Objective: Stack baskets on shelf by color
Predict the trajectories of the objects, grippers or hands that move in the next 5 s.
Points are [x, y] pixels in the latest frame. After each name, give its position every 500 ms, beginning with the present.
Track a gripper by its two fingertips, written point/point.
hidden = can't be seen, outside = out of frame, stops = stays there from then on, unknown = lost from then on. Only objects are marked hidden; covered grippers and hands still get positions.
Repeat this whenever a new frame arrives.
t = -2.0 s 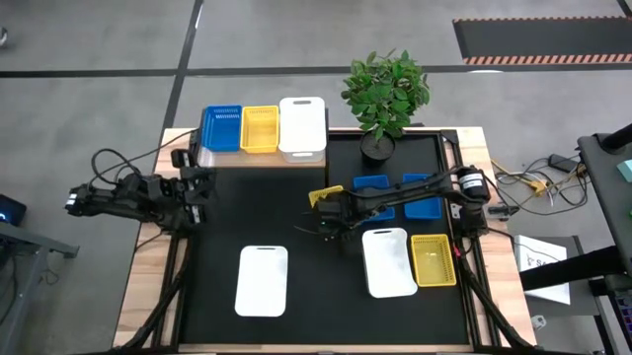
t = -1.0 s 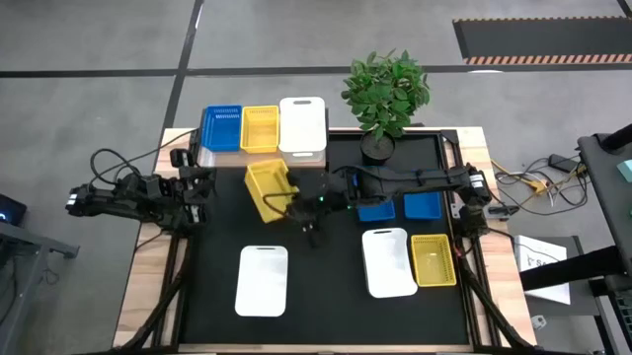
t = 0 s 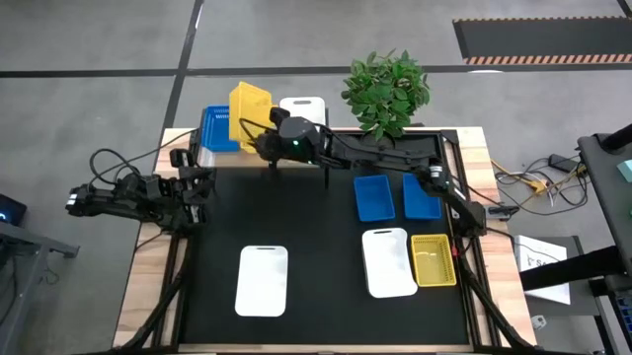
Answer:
left gripper: [216, 170]/[218, 199] [215, 170]/[218, 198] [214, 170]/[217, 196] [218, 167]/[220, 191] [240, 155]/[239, 171] [262, 143]/[259, 150] [263, 124]/[261, 133] [264, 123]/[262, 130] [257, 125]/[256, 131] [255, 128]/[254, 133] [253, 131]/[252, 136]
right gripper: [262, 135]/[265, 138] [264, 134]/[269, 138] [267, 134]/[272, 138] [276, 138]/[283, 143] [311, 162]/[318, 169] [346, 186]/[354, 194] [359, 196]/[369, 201] [360, 198]/[370, 202] stops

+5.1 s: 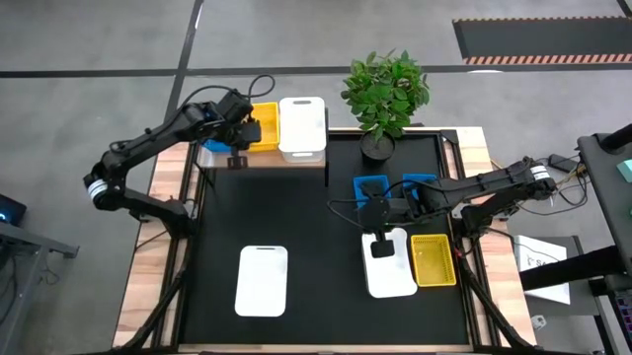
white cutting board: [262, 281] [262, 281] [262, 281] [262, 281] [262, 281] [262, 270] [262, 244] [262, 239] stops
left gripper: [253, 131]/[252, 136] [258, 145]/[257, 151] [263, 160]/[262, 166] [267, 234]/[264, 238] [262, 292]/[258, 296] [256, 299]/[251, 302] [255, 273]/[247, 271] [275, 251]/[265, 260] [288, 243]/[274, 252] [286, 244]/[274, 247] [283, 246]/[275, 246]
right gripper: [361, 201]/[371, 205] [361, 205]/[371, 210] [361, 209]/[370, 214] [358, 216]/[365, 224] [352, 220]/[358, 230] [349, 216]/[356, 227] [350, 209]/[357, 219] [352, 203]/[359, 213] [352, 198]/[359, 208] stops

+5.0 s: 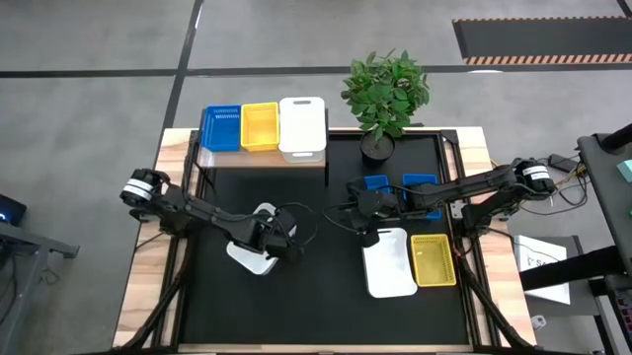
white cutting board: [262, 239] [262, 238] [263, 238] [263, 246] [264, 247] [265, 244] [274, 234] [286, 219] [300, 199] [310, 183] [309, 166]
left gripper: [283, 246]/[275, 246] [281, 246]/[278, 246] [281, 246]/[278, 247] [273, 262]/[268, 265] [269, 248]/[264, 259] [262, 217]/[259, 240] [263, 199]/[260, 223] [261, 188]/[262, 214] [260, 183]/[263, 208] [260, 182]/[263, 204] [257, 184]/[261, 203]
right gripper: [352, 197]/[358, 207] [352, 197]/[358, 207] [352, 197]/[358, 207] [337, 206]/[343, 218] [311, 221]/[317, 234] [290, 235]/[294, 245] [288, 236]/[290, 240] [299, 227]/[301, 231] [312, 211]/[315, 214] [320, 196]/[323, 199] [319, 183]/[322, 186]

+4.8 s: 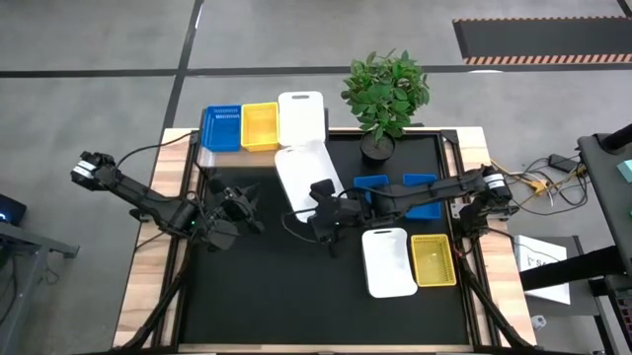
white cutting board: [310, 181] [308, 144] [308, 120] [305, 105] [302, 102] [301, 106] stops
right gripper: [320, 195]/[323, 198] [318, 164]/[321, 167] [314, 141]/[317, 144] [307, 127]/[310, 130] [303, 124]/[306, 127] [301, 128]/[304, 131] [299, 128]/[304, 133] [297, 126]/[306, 136] [299, 123]/[308, 134] [299, 120]/[308, 132] [299, 117]/[308, 130]

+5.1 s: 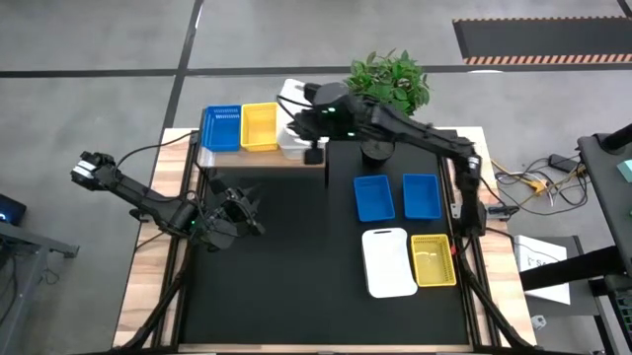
left gripper: [256, 185]/[261, 199] [268, 151]/[267, 156] [275, 132]/[274, 136] [281, 122]/[280, 126] [285, 129]/[284, 132] [290, 135]/[289, 138] [288, 174]/[287, 179] [298, 203]/[293, 209] [314, 219]/[309, 223] [328, 228]/[323, 231] [334, 229]/[329, 232]
right gripper: [299, 116]/[308, 129] [347, 125]/[354, 137] [357, 131]/[364, 143] [358, 137]/[365, 149] [358, 143]/[365, 154] [358, 149]/[365, 160] [361, 169]/[370, 179] [364, 191]/[374, 200] [365, 208]/[375, 216] [373, 209]/[384, 216] [385, 206]/[396, 211]

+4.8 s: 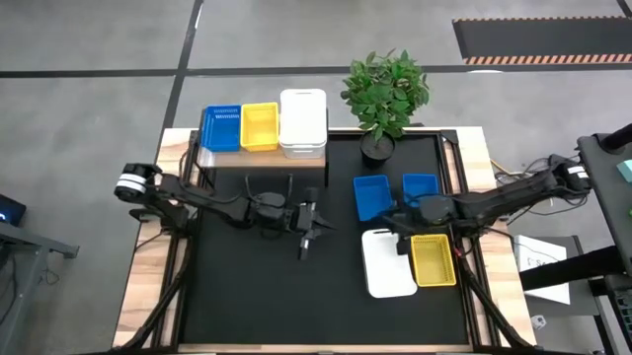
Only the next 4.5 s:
blue plastic basket: [374, 197] [374, 197] [374, 197] [374, 198] [373, 198] [370, 197] [344, 205] [320, 211] [311, 212] [313, 211]
left gripper: [336, 229]/[330, 232] [332, 229]/[327, 232] [324, 226]/[319, 231] [295, 211]/[292, 221] [288, 207]/[285, 215] [286, 205]/[284, 215] [292, 207]/[289, 217] [298, 212]/[293, 219] [301, 216]/[297, 221] [303, 218]/[301, 221]
right gripper: [384, 207]/[395, 213] [386, 203]/[398, 208] [388, 200]/[400, 203] [386, 198]/[396, 200] [387, 199]/[391, 200] [385, 199]/[388, 200] [359, 206]/[362, 207] [334, 210]/[337, 211] [330, 209]/[335, 213] [339, 205]/[345, 215]

